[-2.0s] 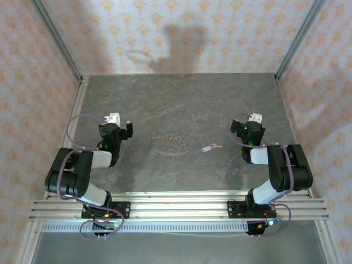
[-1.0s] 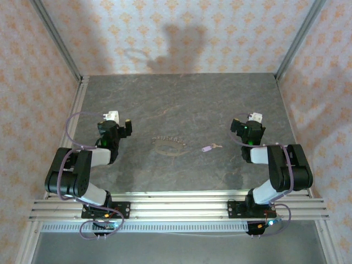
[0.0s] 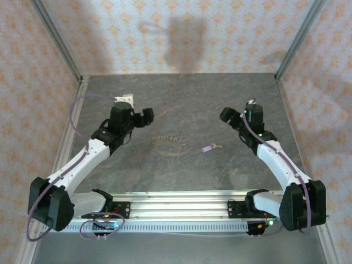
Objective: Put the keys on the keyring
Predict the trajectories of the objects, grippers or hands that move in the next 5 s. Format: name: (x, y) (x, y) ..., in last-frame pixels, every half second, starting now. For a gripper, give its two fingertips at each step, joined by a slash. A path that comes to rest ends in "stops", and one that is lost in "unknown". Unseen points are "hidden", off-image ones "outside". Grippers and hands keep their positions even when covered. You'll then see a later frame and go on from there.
robot's left gripper: (131, 112)/(149, 110) (159, 143)/(177, 142) (155, 140)/(172, 134) (158, 142)/(174, 137) (158, 134)/(173, 128) (161, 122)/(176, 117) (150, 131)/(166, 125) (148, 132)/(163, 127) stops
robot's right gripper: (225, 112)/(237, 120) (200, 144)/(212, 147) (193, 146)/(204, 148) (187, 148)/(197, 148) (186, 148)/(196, 148) (181, 149)/(190, 148) (175, 149)/(184, 148) (175, 148)/(183, 146) (180, 146)/(187, 143) (178, 150)/(184, 146) (178, 149)/(183, 146)

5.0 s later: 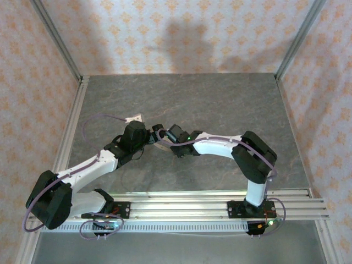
robot's right gripper: (178, 149)/(183, 146) (178, 148)/(182, 144) (179, 146)/(183, 144) (181, 145)/(183, 143) (181, 144)/(181, 144) (174, 139)/(174, 139) (179, 150)/(187, 147) (179, 149)/(188, 146) (178, 149)/(184, 147) (174, 151)/(180, 149) (177, 146)/(182, 144)

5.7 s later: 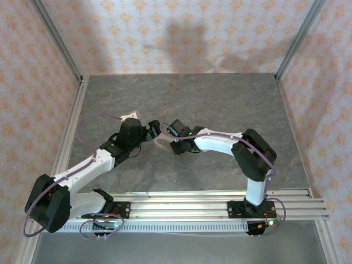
metal key holder plate with rings: (168, 142) (168, 142) (168, 141) (169, 141) (169, 141) (169, 141) (171, 135) (173, 131) (173, 137) (173, 141) (173, 145)
robot's left gripper: (142, 131)/(158, 124) (143, 132)/(159, 125) (143, 132)/(159, 126) (143, 132)/(159, 125) (143, 132)/(159, 126) (144, 132)/(159, 125) (145, 129)/(160, 122) (151, 127)/(164, 121) stops
robot's right gripper: (176, 148)/(181, 146) (178, 147)/(182, 145) (179, 145)/(184, 143) (182, 143)/(184, 141) (182, 143)/(184, 142) (183, 142)/(183, 142) (176, 122)/(176, 122) (179, 121)/(179, 121) (184, 130)/(184, 130) (190, 145)/(190, 145) (189, 146)/(190, 146)

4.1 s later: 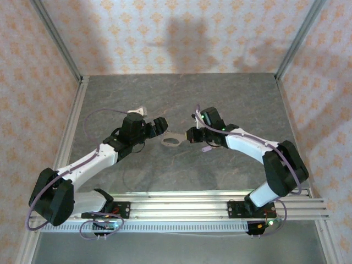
metal key holder plate with rings: (173, 138) (173, 142) (173, 146) (174, 147) (174, 147) (174, 147) (174, 147) (174, 147) (174, 147) (174, 147) (176, 143)
robot's right gripper: (187, 135)/(187, 135) (190, 147)/(190, 147) (189, 146)/(191, 146) (189, 148)/(193, 147) (191, 148)/(195, 147) (192, 150)/(197, 149) (188, 149)/(193, 148) (190, 150)/(194, 149) (188, 149)/(192, 148) (190, 150)/(192, 149) (191, 149)/(191, 149)

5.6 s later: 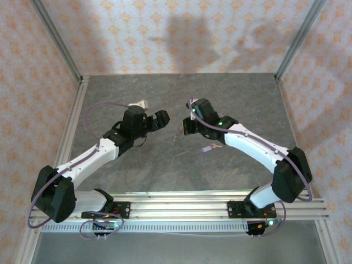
metal key holder plate with rings: (178, 135) (177, 124) (176, 113) (175, 105) (172, 101) (169, 99) (169, 99) (169, 100) (169, 101) (167, 114) (166, 126)
robot's left gripper: (153, 121)/(167, 115) (154, 102)/(165, 96) (167, 90)/(172, 88) (175, 91)/(179, 90) (171, 78)/(176, 75) (170, 82)/(175, 80) (175, 85)/(178, 84) (178, 86)/(181, 85) (180, 89)/(182, 88) (162, 88)/(168, 86) (161, 92)/(166, 90)
robot's right gripper: (185, 124)/(185, 124) (185, 107)/(185, 107) (183, 99)/(183, 99) (190, 97)/(190, 97) (185, 89)/(185, 89) (181, 88)/(181, 88) (181, 89)/(181, 89) (181, 88)/(181, 88) (182, 89)/(182, 89) (179, 101)/(179, 101) (174, 127)/(174, 127)

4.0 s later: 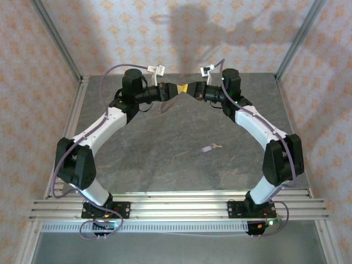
metal key holder plate with rings: (169, 101) (167, 114) (166, 126) (165, 136) (166, 136) (166, 136) (166, 136) (166, 136) (166, 136) (165, 136) (168, 133)
robot's left gripper: (180, 89)/(182, 88) (162, 88)/(168, 86) (161, 92)/(166, 90) (161, 92)/(166, 90) (161, 94)/(166, 91) (161, 93)/(167, 91) (162, 93)/(167, 91) (162, 93)/(167, 91) (163, 94)/(168, 91) (163, 94)/(168, 91) (160, 93)/(166, 91)
robot's right gripper: (182, 89)/(182, 89) (179, 102)/(179, 102) (174, 128)/(174, 128) (180, 140)/(180, 140) (180, 140)/(182, 140) (179, 141)/(181, 141) (180, 140)/(182, 140) (181, 140)/(181, 140) (181, 141)/(183, 141) (181, 141)/(181, 141) (181, 127)/(181, 127)

